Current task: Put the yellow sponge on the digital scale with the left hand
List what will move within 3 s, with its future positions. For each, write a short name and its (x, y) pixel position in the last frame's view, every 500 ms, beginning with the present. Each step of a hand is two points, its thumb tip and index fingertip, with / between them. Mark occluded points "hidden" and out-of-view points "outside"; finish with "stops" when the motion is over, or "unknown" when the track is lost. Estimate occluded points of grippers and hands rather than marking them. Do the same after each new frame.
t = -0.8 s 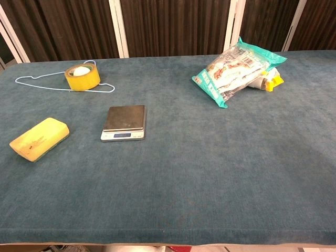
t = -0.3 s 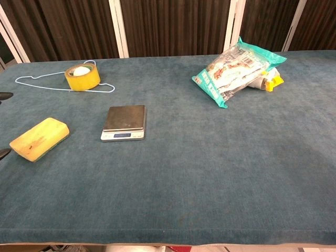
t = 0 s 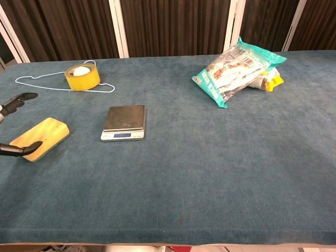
yellow sponge: (40, 139) (39, 138) (60, 111) (95, 104) (129, 109) (125, 111) (124, 111)
left robot hand: (42, 142)/(37, 95) (48, 145)/(39, 106) (68, 116)/(57, 75) (103, 109)/(94, 67) (137, 116)/(132, 75) (133, 117)/(130, 77) (60, 136)/(65, 78)

